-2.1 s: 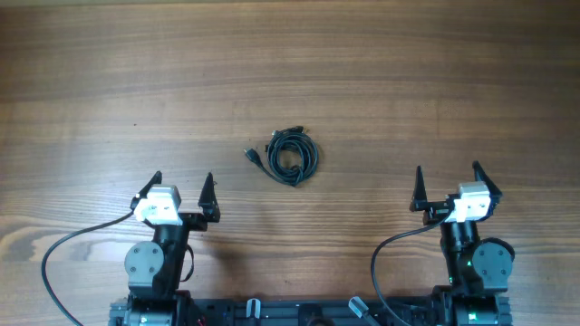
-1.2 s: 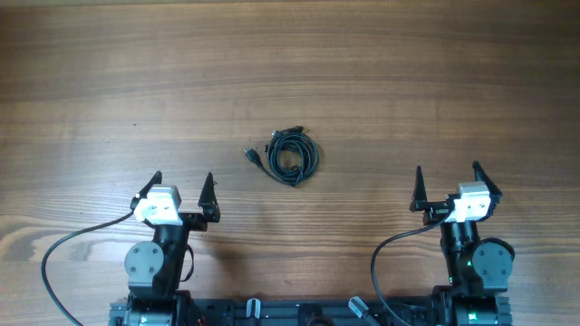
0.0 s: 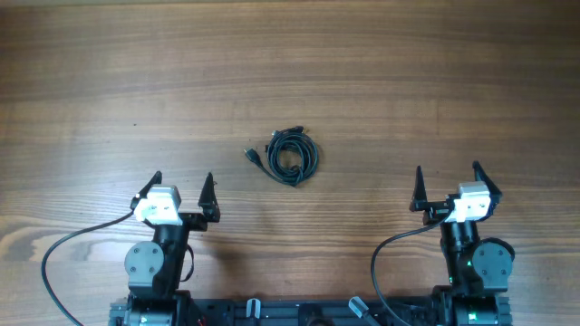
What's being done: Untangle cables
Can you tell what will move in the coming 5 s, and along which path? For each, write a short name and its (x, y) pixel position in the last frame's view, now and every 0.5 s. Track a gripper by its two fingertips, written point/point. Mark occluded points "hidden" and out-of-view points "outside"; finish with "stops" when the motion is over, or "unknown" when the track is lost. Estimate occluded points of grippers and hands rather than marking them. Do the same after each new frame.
robot's left gripper: (160, 173)/(207, 174) (160, 173)/(207, 174) (158, 173)/(206, 174) (147, 166)/(197, 166) (151, 153)/(202, 168) (150, 133)/(202, 155) (203, 106)/(241, 128) (227, 121)/(253, 129) (246, 136)/(246, 136) (244, 126)/(265, 123) (241, 136)/(282, 130)

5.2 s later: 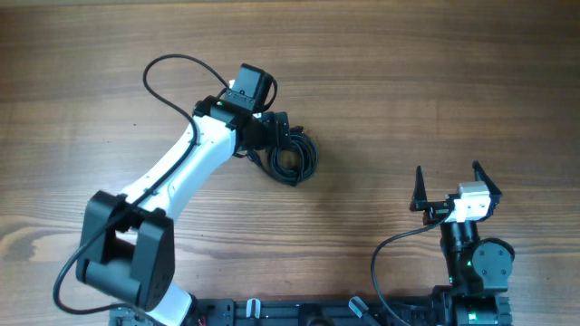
coiled black cable bundle: (289, 157) (289, 157) (289, 157) (289, 157) (289, 157) (289, 157) (289, 157) (289, 157) (289, 157) (291, 157) (295, 147)
robot's left gripper: (242, 141)/(283, 135) (241, 141)/(282, 135) (237, 139)/(279, 133) (237, 139)/(279, 133) (237, 139)/(279, 133) (237, 139)/(279, 133) (238, 137)/(279, 131) (261, 129)/(262, 128) (266, 140)/(283, 141) (277, 151)/(287, 152) (283, 134)/(283, 134)

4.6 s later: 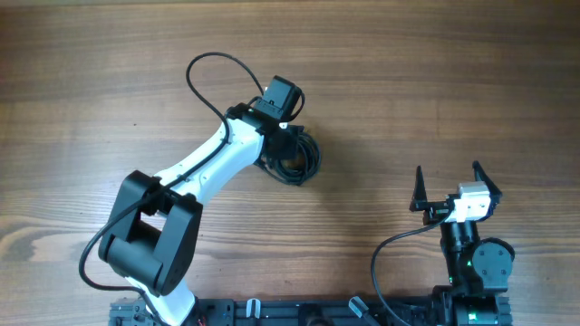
coiled black cable bundle: (292, 157) (296, 144) (295, 145) (295, 146) (295, 146) (295, 146) (294, 145) (299, 152) (303, 156) (301, 155) (294, 151)
robot's left gripper: (277, 145)/(285, 146) (283, 134)/(283, 134) (281, 137)/(282, 137) (279, 137)/(282, 138) (278, 137)/(284, 138) (280, 136)/(281, 136) (279, 135)/(280, 135) (288, 140)/(288, 140) (295, 145)/(298, 147) (286, 140)/(291, 143) (276, 135)/(284, 139)
robot's right gripper: (420, 169)/(473, 163) (420, 169)/(473, 163) (420, 169)/(473, 163) (420, 169)/(473, 163) (420, 169)/(473, 163) (420, 169)/(473, 163) (420, 169)/(473, 163) (400, 175)/(444, 163) (408, 146)/(454, 138) (382, 124)/(383, 124) (328, 154)/(335, 155)

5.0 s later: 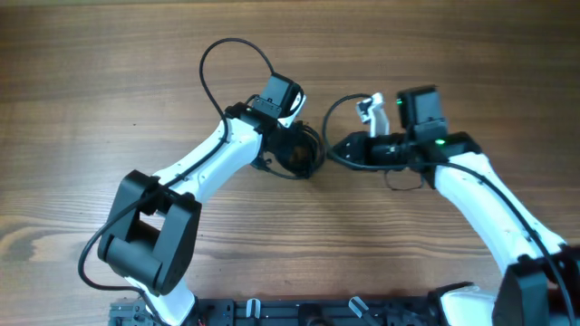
coiled black cable bundle: (294, 151) (285, 145) stops
robot's left gripper: (276, 135)/(284, 139) (261, 130)/(269, 131) (269, 130)/(269, 130) (268, 132)/(271, 132) (260, 131)/(279, 134) (258, 131)/(281, 135) (264, 131)/(276, 133) (264, 135)/(276, 137) stops
robot's right gripper: (328, 154)/(335, 155) (304, 151)/(315, 152) (304, 152)/(315, 153) (303, 140)/(312, 140) (301, 147)/(302, 148) (279, 176)/(284, 178) (279, 160)/(286, 162) (295, 153)/(301, 154) (293, 153)/(298, 155) (289, 156)/(294, 158) (287, 159)/(289, 160)

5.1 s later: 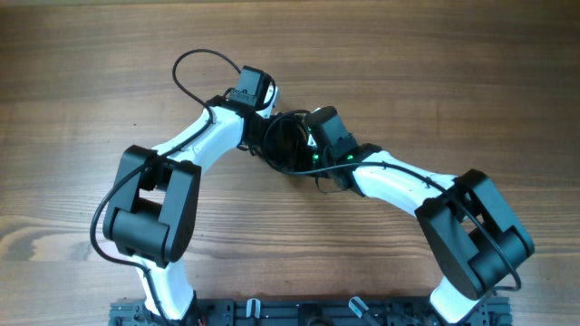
robot's left gripper: (262, 134)/(279, 137) (264, 135)/(277, 137) (270, 137)/(274, 137) (270, 137)/(275, 138) (262, 136)/(282, 139) (254, 134)/(291, 140) (253, 135)/(290, 141) (250, 131)/(288, 137) (244, 123)/(284, 130) (259, 124)/(259, 124) (264, 128)/(264, 128)
robot's right gripper: (288, 159)/(288, 159) (284, 158)/(285, 158) (282, 157)/(282, 157) (297, 139)/(297, 139) (297, 129)/(321, 142) (314, 116)/(343, 130) (316, 115)/(347, 129) (316, 115)/(347, 129) (316, 115)/(347, 129) (318, 120)/(347, 133) (301, 139)/(315, 145)

